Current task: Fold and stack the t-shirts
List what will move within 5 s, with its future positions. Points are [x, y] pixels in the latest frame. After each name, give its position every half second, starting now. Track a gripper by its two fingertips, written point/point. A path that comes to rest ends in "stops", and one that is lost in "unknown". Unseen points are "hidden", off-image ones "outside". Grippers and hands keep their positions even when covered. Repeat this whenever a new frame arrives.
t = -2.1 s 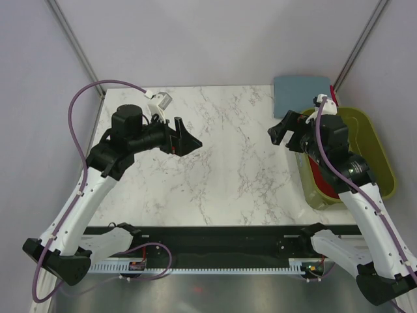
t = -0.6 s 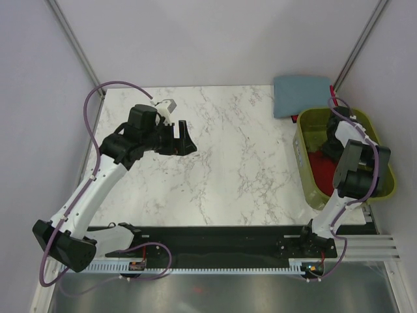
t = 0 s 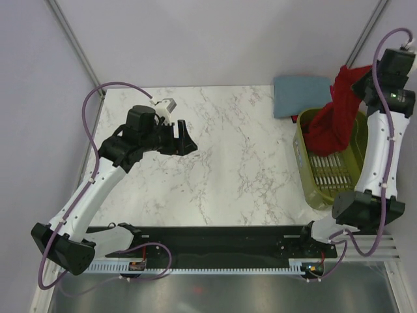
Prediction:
red t-shirt: [334, 117] [316, 83] [241, 134] [214, 163] [214, 163] [214, 163] [214, 155] [210, 135] [209, 140] [212, 157] [211, 158]
robot's left gripper: [181, 145]/[196, 147] [176, 136]/[192, 138] [163, 143]/[180, 144] [182, 178]/[196, 178] [191, 185]/[203, 183] [178, 140]/[191, 133] [188, 139]/[188, 139] [167, 84]/[167, 84] [156, 174]/[166, 168] [163, 151]/[171, 147] [170, 173]/[176, 169]
robot's right gripper: [358, 86]/[358, 86] outside [247, 67]/[248, 68] [254, 119]/[265, 123] [243, 150]/[252, 151] [239, 181]/[250, 181] [239, 183]/[240, 183] [249, 101]/[249, 101] [267, 176]/[271, 175] [260, 151]/[267, 150] [267, 143]/[276, 143]

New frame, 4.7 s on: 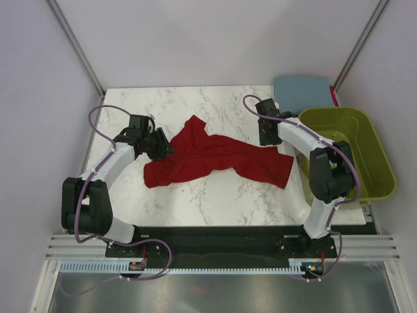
red t-shirt: [212, 157] [210, 158] [209, 159] [210, 159] [210, 159] [211, 158] [212, 158] [213, 153] [208, 140] [205, 143] [202, 129]
robot's left gripper: [168, 156]/[175, 152] [162, 171]/[168, 167] [148, 156]/[155, 151] [147, 158]/[154, 152] [141, 159]/[147, 153] [137, 175]/[144, 166] [138, 186]/[145, 177] [141, 176]/[141, 176] [120, 127]/[120, 127] [115, 120]/[115, 120] [125, 78]/[125, 78]
robot's right gripper: [265, 144]/[272, 144] [264, 144]/[274, 143] [261, 144]/[273, 144] [262, 146]/[273, 146] [264, 145]/[270, 146] [267, 143]/[271, 143] [269, 139]/[269, 139] [271, 132]/[271, 132] [295, 105]/[295, 105] [305, 96]/[305, 96] [270, 60]/[270, 60]

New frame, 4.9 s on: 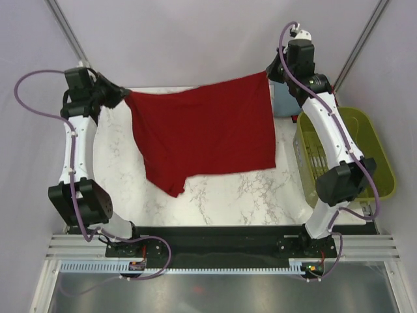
red t-shirt: [202, 129] [201, 131] [200, 133] [199, 135] [199, 135] [199, 134] [200, 135] [202, 141] [203, 145] stops
robot's left gripper: [128, 91]/[128, 91] [128, 99]/[128, 99] [135, 168]/[141, 160] [143, 153]/[148, 148] [151, 149]/[158, 146] [153, 146]/[153, 146] [150, 134]/[150, 134] [148, 174]/[148, 174] [137, 160]/[144, 156] [138, 155]/[144, 151] [139, 152]/[144, 150]
robot's right gripper: [269, 68]/[269, 68] [284, 80]/[284, 80] [265, 166]/[265, 166] [267, 161]/[267, 161] [267, 162]/[267, 162] [268, 160]/[268, 160] [274, 158]/[274, 158] [280, 170]/[280, 170] [277, 175]/[281, 176] [275, 172]/[279, 173] [274, 170]/[278, 171]

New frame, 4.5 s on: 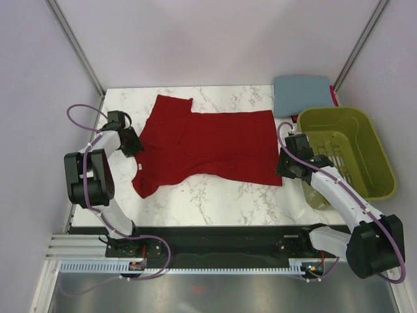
robot's left gripper: [138, 154]/[144, 151] [139, 152]/[143, 150] [139, 152]/[141, 151] [140, 153]/[143, 151] [142, 154]/[142, 154] [142, 143]/[142, 143] [154, 140]/[154, 140] [151, 133]/[151, 133] stops
robot's right gripper: [275, 172]/[279, 173] [274, 170]/[278, 171] [273, 169]/[276, 170] [272, 169]/[276, 170] [272, 168]/[276, 169] [272, 163]/[277, 164] [270, 156]/[277, 157] [275, 154]/[281, 157] [275, 156]/[281, 158] stops

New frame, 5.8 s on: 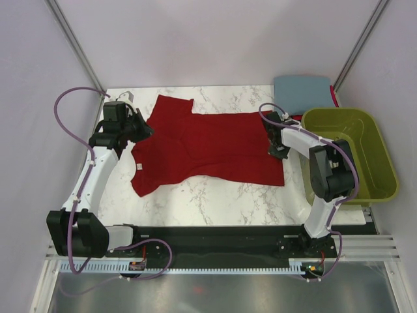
red t-shirt: [204, 145] [202, 139] [193, 120] [199, 146] [207, 150] [177, 72] [202, 104] [206, 122] [208, 138] [208, 136] [209, 134]
robot's left gripper: [153, 131]/[153, 131] [145, 116]/[145, 116] [108, 84]/[108, 84] [77, 94]/[77, 94] [119, 39]/[119, 39] outside [133, 118]/[133, 118] [136, 155]/[136, 155] [140, 144]/[140, 144] [145, 126]/[145, 126] [151, 118]/[151, 118]
robot's right gripper: [280, 159]/[280, 159] [282, 144]/[282, 144] [319, 102]/[319, 102] [338, 101]/[338, 101] [276, 55]/[276, 55] [293, 36]/[293, 36] [280, 125]/[280, 125] [283, 172]/[283, 172] [286, 167]/[286, 167] [282, 159]/[282, 159] [284, 158]/[284, 158]

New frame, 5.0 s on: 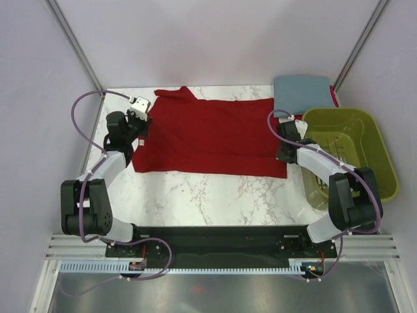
robot's left gripper: [151, 118]/[151, 118] [150, 117]/[150, 117] [150, 115]/[150, 115] [150, 112]/[150, 112] [149, 113]/[149, 113] [149, 112]/[149, 112] [159, 109]/[164, 112] [150, 123]/[156, 123] [133, 163]/[140, 159] [138, 160]/[138, 159] [124, 168]/[127, 167]
robot's right gripper: [284, 158]/[284, 158] [284, 151]/[284, 151] [283, 150]/[283, 150] [282, 149]/[282, 149] [282, 146]/[282, 146] [281, 143]/[281, 143] [276, 137]/[280, 138] [269, 147]/[274, 148] [270, 161]/[274, 162] [272, 161]/[276, 162] [276, 169]/[279, 169]

